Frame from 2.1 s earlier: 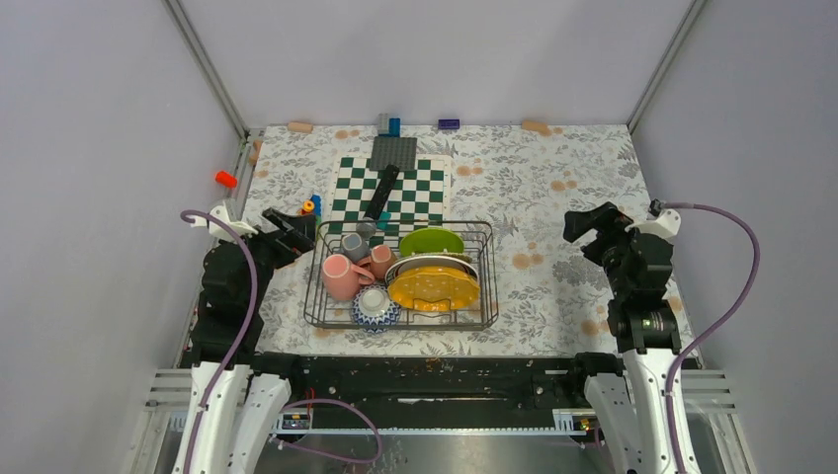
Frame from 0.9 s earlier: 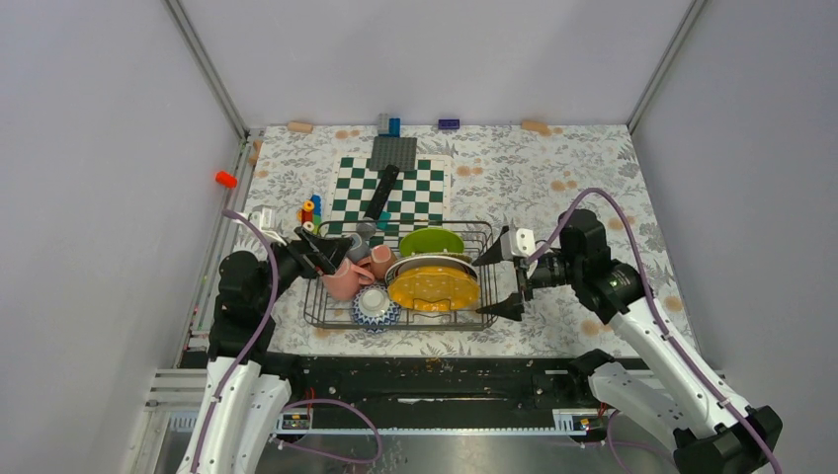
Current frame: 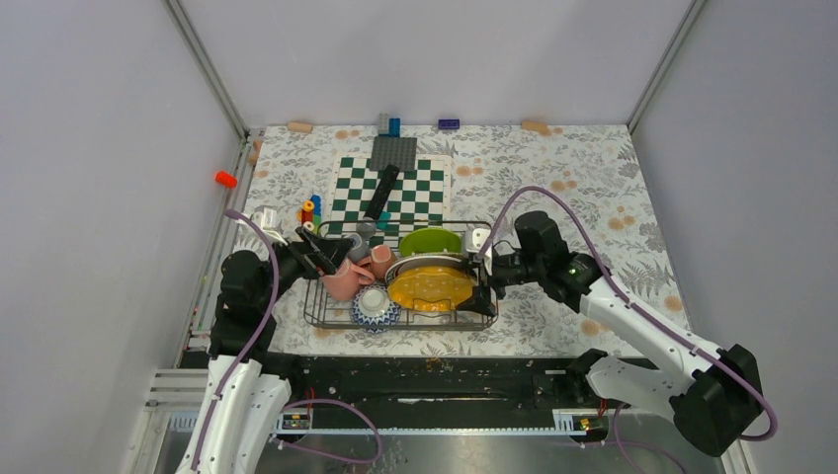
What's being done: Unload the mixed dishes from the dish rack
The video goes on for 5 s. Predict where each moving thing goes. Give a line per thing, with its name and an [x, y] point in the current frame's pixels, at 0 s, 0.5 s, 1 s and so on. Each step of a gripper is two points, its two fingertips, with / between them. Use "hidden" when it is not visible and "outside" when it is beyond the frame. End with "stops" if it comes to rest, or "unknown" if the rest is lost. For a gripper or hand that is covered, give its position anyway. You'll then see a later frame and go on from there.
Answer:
yellow dotted plate: [433, 289] [433, 290] [435, 290] [445, 287] [448, 279] [451, 283] [446, 279] [466, 250] [491, 224] [523, 234] [555, 245]
robot's right gripper: [455, 307]/[456, 270] [448, 300]/[448, 277] [447, 287]/[447, 275] [451, 280]/[452, 267] [449, 265]/[452, 253] [454, 256]/[458, 246] [458, 243]/[463, 236] [477, 222]/[484, 222] [528, 197]/[536, 201] [579, 195]/[585, 203] [590, 244]/[594, 252]

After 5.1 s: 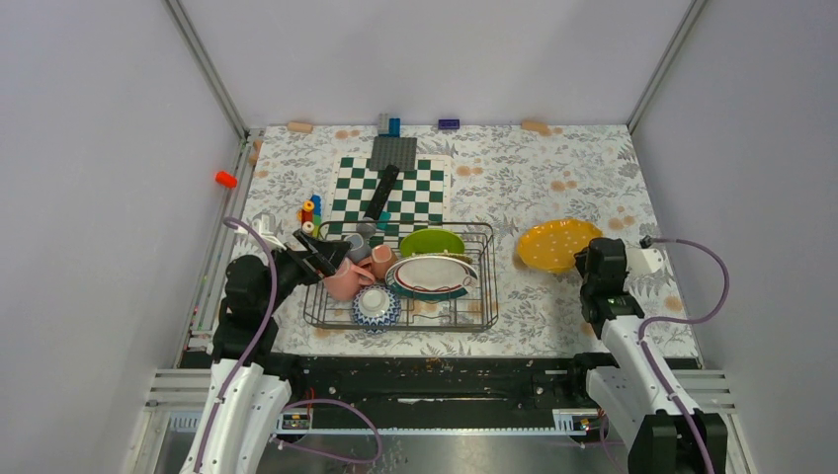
yellow dotted plate: [559, 246] [548, 231] [528, 213] [524, 213] stops
white plate with green and red rim: [431, 276] [431, 276] [431, 276] [431, 276] [431, 276] [431, 276] [431, 276] [431, 276] [433, 274] [435, 267] [436, 257]
robot's left gripper: [327, 250]/[349, 242] [332, 250]/[352, 242] [351, 254]/[371, 250] [361, 256]/[382, 255] [365, 253]/[387, 254] [394, 264]/[415, 280] [401, 266]/[414, 283] [406, 265]/[414, 275] [409, 261]/[410, 263] [406, 258]/[408, 260] [404, 250]/[405, 252]
robot's right gripper: [589, 247]/[593, 255] [577, 235]/[580, 242] [553, 214]/[557, 221] [544, 206]/[559, 232] [558, 195]/[580, 218] [513, 217]/[530, 220] [510, 224]/[525, 222] stops

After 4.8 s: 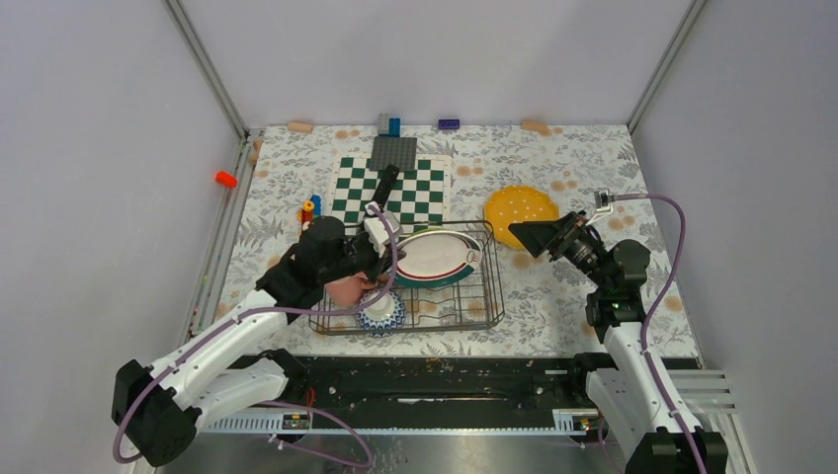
white plate with green and red rim: [436, 258] [436, 255] [429, 238] [417, 215] [421, 213] [439, 215] [445, 211] [484, 178] [539, 191] [536, 207] [530, 211]
robot's left gripper: [405, 251]/[406, 253] [404, 249]/[405, 250] [399, 245]/[400, 246] [389, 232]/[390, 232] [394, 230]/[395, 229] [413, 231]/[414, 230] [406, 230]/[430, 221] [386, 243]/[410, 251] [368, 251]/[394, 266] [372, 255]/[397, 274] [372, 257]/[398, 275]
robot's right gripper: [510, 224]/[523, 222] [511, 225]/[523, 222] [512, 227]/[521, 224] [514, 225]/[520, 225] [476, 222]/[486, 228] [468, 223]/[470, 224] [475, 220]/[475, 220] [513, 193]/[513, 193] [562, 208]/[562, 209] [556, 221]/[557, 222] [545, 221]/[547, 225]

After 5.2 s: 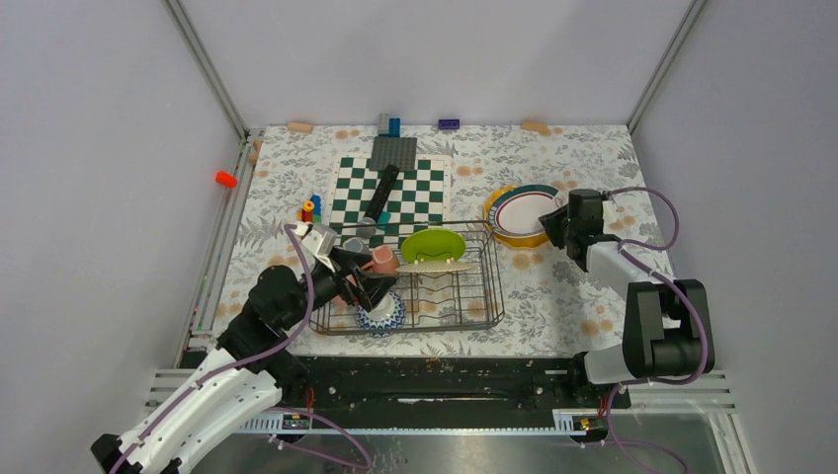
woven bamboo plate: [433, 267] [433, 267] [433, 267] [433, 267] [433, 267] hidden hidden hidden hidden hidden [439, 227]
robot's left gripper: [372, 257]/[398, 275] [379, 260]/[405, 276] [387, 255]/[414, 273] [404, 259]/[431, 287] [418, 251]/[438, 279] [427, 253]/[435, 268] [430, 255]/[431, 256] [428, 250]/[429, 251] [426, 238]/[426, 239] [412, 226]/[413, 227] [416, 231]/[417, 231]
robot's right gripper: [541, 217]/[546, 226] [535, 224]/[547, 240] [535, 224]/[557, 249] [536, 221]/[559, 245] [526, 220]/[549, 241] [525, 218]/[548, 238] [527, 218]/[550, 238] [528, 218]/[552, 237] [527, 218]/[550, 236] [517, 218]/[537, 231] [500, 220]/[509, 224]

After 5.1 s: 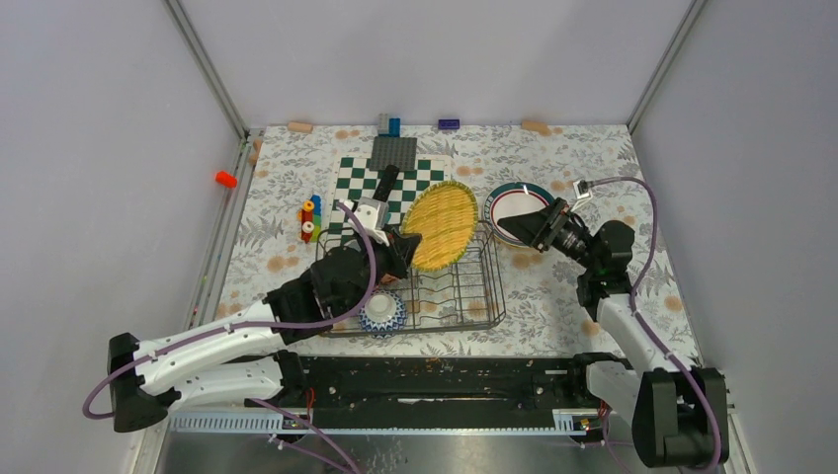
woven bamboo plate: [439, 227] [449, 233] [453, 234] [453, 235] [474, 221] [507, 203] [527, 197] [528, 204] [527, 211] stops
robot's left gripper: [418, 233]/[419, 234] [429, 240]/[430, 241] [431, 239]/[432, 240] [414, 240]/[444, 248] [370, 233]/[403, 239] [347, 243]/[382, 244] [351, 245]/[386, 250] [359, 248]/[394, 255] [367, 252]/[402, 261] [373, 254]/[409, 264] [383, 248]/[419, 263]
robot's right gripper: [499, 219]/[505, 223] [483, 232]/[479, 231] [473, 238]/[472, 237] [471, 240]/[471, 240] [489, 227]/[489, 227] [516, 218]/[517, 218] [542, 210]/[542, 211] [537, 216]/[538, 217] [534, 218]/[538, 225] [529, 219]/[541, 239] [533, 220]/[553, 246]

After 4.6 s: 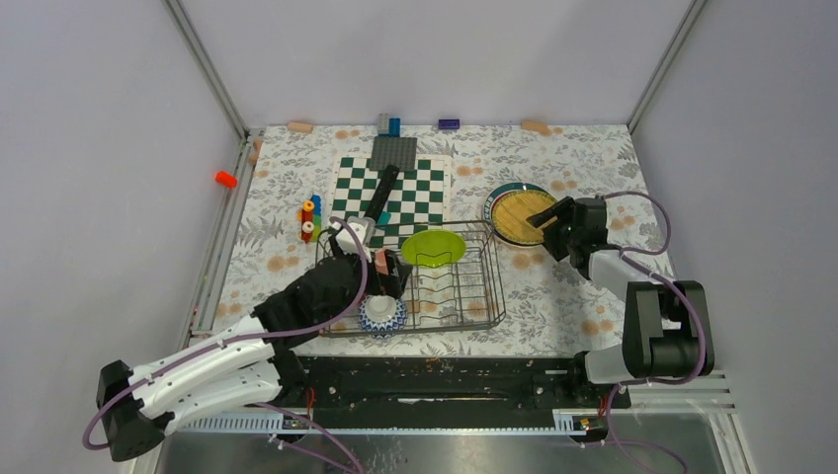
lime green plate: [433, 247] [433, 247] [433, 247] [433, 247] [433, 247] [433, 247] [433, 247] [435, 244] [440, 233] [441, 223] [436, 241]
robot's left gripper: [375, 253]/[410, 264] [385, 247]/[421, 262] [394, 233]/[430, 251] [405, 227]/[435, 250] [424, 223]/[441, 246] [431, 232]/[438, 243] [432, 234]/[435, 240] [434, 235]/[436, 239] [432, 226]/[433, 229] [430, 212]/[431, 214] [418, 237]/[420, 238]
robot's right gripper: [530, 218]/[543, 240] [532, 221]/[553, 247] [522, 220]/[543, 243] [531, 213]/[552, 235] [537, 215]/[558, 232] [534, 217]/[555, 233] [535, 219]/[556, 236] [535, 221]/[557, 237] [537, 219]/[559, 235] [534, 219]/[555, 232] [513, 224]/[525, 222]

